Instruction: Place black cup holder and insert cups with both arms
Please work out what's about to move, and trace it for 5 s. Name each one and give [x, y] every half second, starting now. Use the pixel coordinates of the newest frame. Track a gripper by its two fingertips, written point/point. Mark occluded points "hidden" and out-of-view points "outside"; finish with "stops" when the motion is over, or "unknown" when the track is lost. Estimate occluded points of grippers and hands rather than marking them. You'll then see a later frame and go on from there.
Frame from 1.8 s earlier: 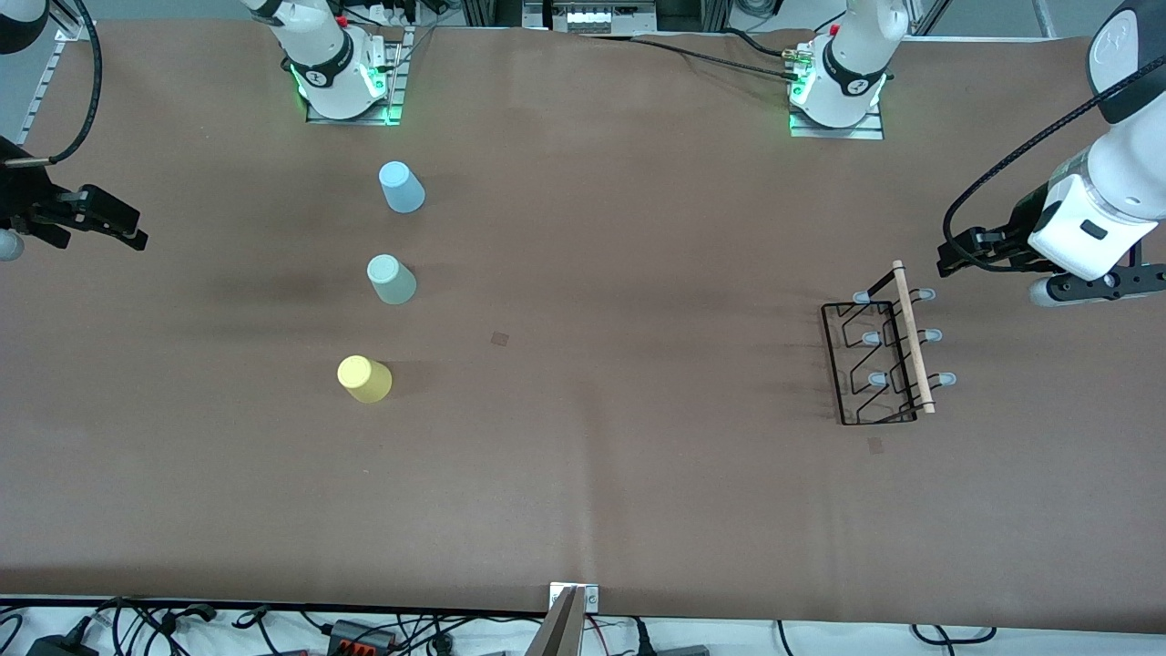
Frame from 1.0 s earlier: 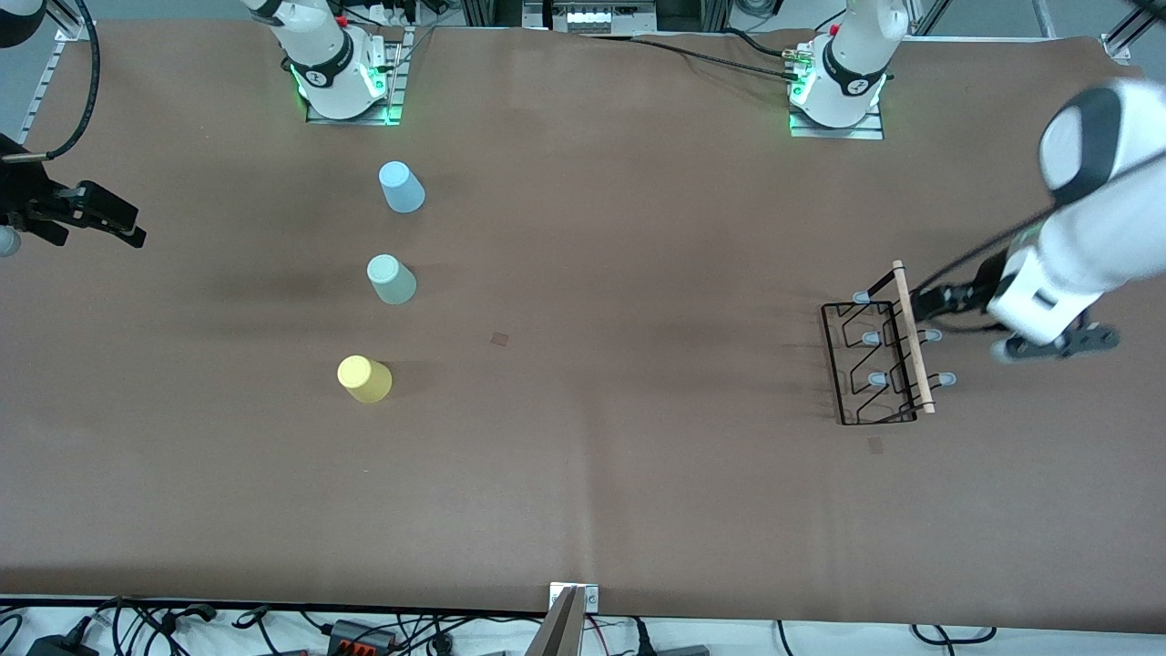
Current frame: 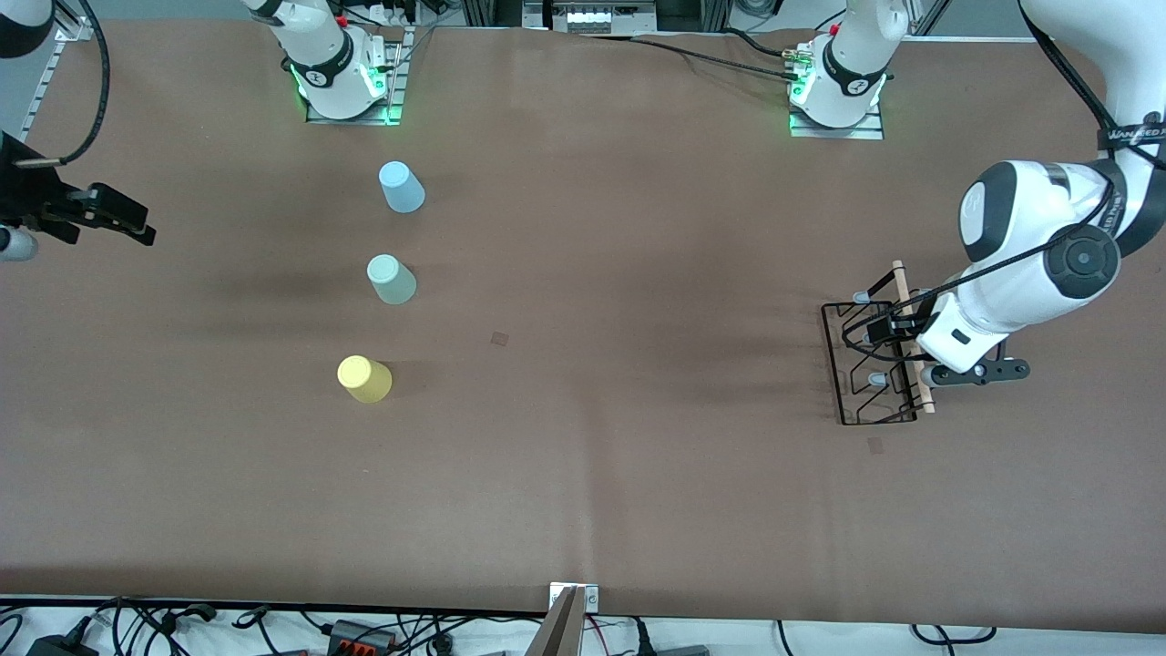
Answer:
black wire cup holder with wooden handle: [885, 350] [885, 350] [885, 350] [861, 345] [794, 335] [709, 330] [625, 325] [581, 319] stops
pale green cup: [390, 279] [390, 279] [390, 279] [390, 279] [390, 279] [390, 279] [390, 279] [389, 280] [379, 294] [403, 298] [448, 287]
robot's left gripper: [876, 339]/[930, 334] [875, 330]/[918, 326] [892, 329]/[919, 325] [890, 324]/[899, 323] [790, 305]/[800, 305] [662, 279]/[672, 279] [589, 284]/[598, 283] [568, 288]/[577, 288] [557, 297]/[580, 296] [707, 331]/[740, 326] [872, 317]/[916, 311]
robot's right gripper: [80, 238]/[150, 240] [167, 276]/[230, 272] [228, 302]/[288, 297] [314, 300]/[367, 300] [340, 286]/[390, 289] [355, 279]/[402, 283] [357, 270]/[403, 274] [366, 268]/[397, 271] [352, 278]/[387, 280] [361, 289]/[398, 288] [455, 255]/[493, 253]

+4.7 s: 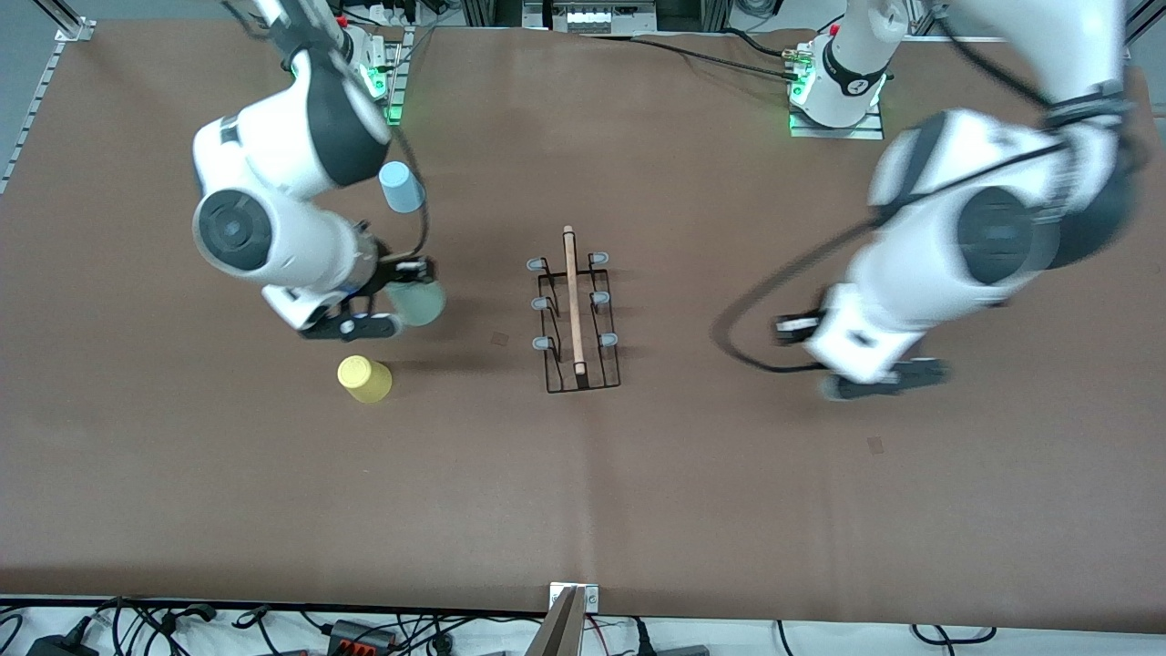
pale green cup: [415, 297] [464, 282] [513, 267] [536, 264] [541, 271] stops
yellow cup: [364, 379] [364, 379] [364, 379] [364, 379] [364, 379] [364, 379] [364, 379] [364, 379] [364, 379] [363, 383] [394, 388]
robot's left gripper: [782, 338]/[821, 331] [885, 311]/[934, 306] [883, 307]/[950, 303] [924, 321]/[989, 313] [940, 276]/[1003, 267] [938, 272]/[1000, 263] [957, 279]/[1023, 269] stops
robot's right gripper: [388, 278]/[427, 277] [479, 248]/[517, 245] [504, 243]/[540, 240] [512, 241]/[547, 239] [499, 250]/[550, 249] [396, 304]/[450, 315] [321, 371]/[371, 390] [317, 379]/[368, 389] [329, 371]/[377, 380] [338, 373]/[371, 379] [366, 378]/[404, 380]

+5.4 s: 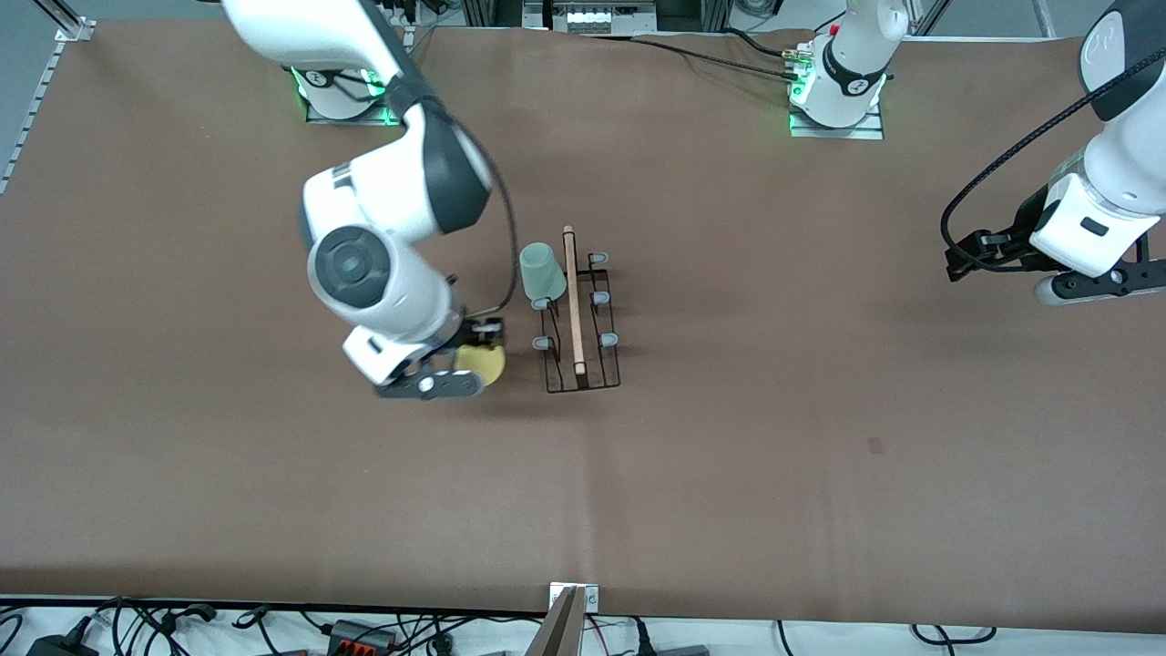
yellow cup: [477, 359] [528, 352] [543, 344] stops
robot's right gripper: [451, 344]/[491, 343] [501, 335]/[540, 334] [515, 329]/[553, 327] [514, 331]/[551, 330] [514, 335]/[556, 334] [473, 353]/[529, 355] [333, 360]/[397, 364] [277, 364]/[343, 372] [135, 347]/[200, 359] [55, 316]/[126, 321] [63, 301]/[133, 307]

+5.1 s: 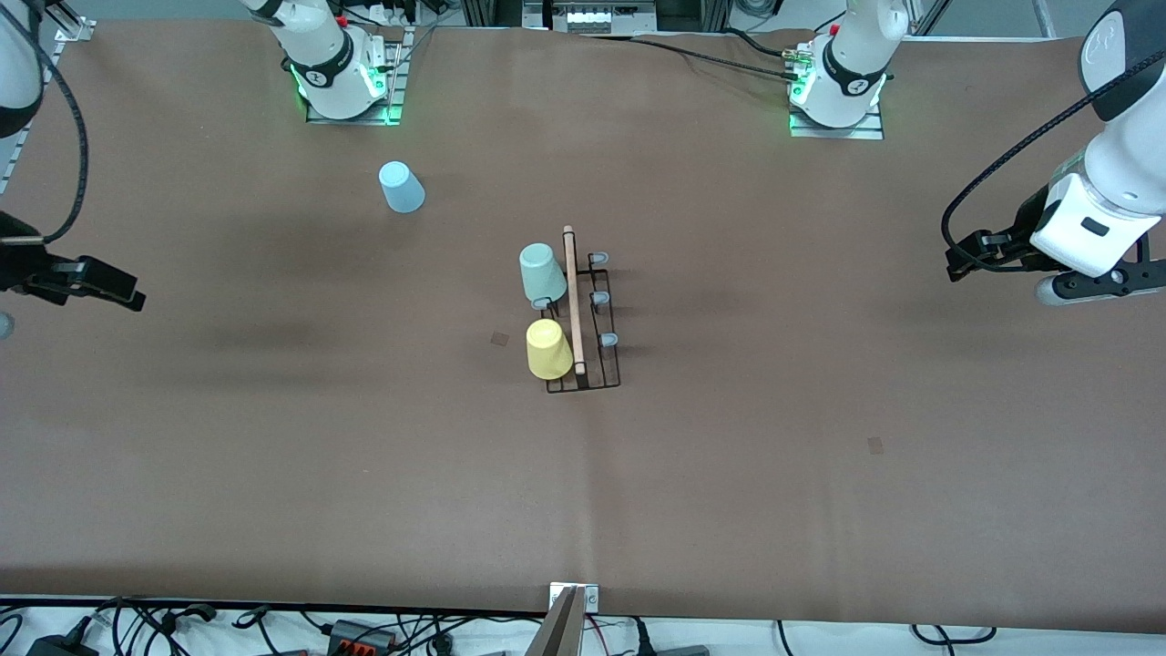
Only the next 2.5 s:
robot's right gripper: [70, 298]/[139, 304] [79, 267]/[147, 271] [80, 252]/[149, 256] stops

